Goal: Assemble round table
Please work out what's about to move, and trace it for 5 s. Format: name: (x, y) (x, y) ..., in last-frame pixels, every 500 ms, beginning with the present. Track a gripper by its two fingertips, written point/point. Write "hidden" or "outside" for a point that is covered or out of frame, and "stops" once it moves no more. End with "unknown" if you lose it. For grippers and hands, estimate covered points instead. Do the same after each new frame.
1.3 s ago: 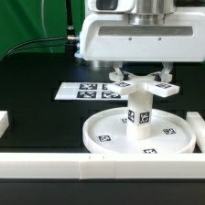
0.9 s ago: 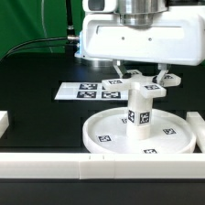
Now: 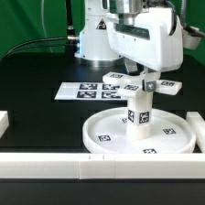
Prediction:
gripper: (135, 82)/(149, 89) (136, 66)/(158, 73) (131, 71)/(164, 76) (127, 75)/(166, 75) (124, 78)/(163, 74) (127, 81)/(157, 75) (129, 83)/(150, 74) (144, 80)/(139, 71) (141, 80)/(127, 71) (155, 83)/(137, 74) (153, 86)/(135, 77)

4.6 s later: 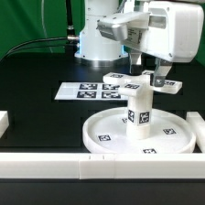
gripper: (155, 85)/(137, 76) (153, 86)/(135, 77) (151, 89)/(134, 79) (145, 88)/(134, 81) (143, 88)/(135, 82) (136, 87)/(141, 82) (132, 84)/(150, 81) (129, 83)/(153, 82) (126, 82)/(152, 83) (128, 81)/(152, 84) (124, 65)/(161, 69)

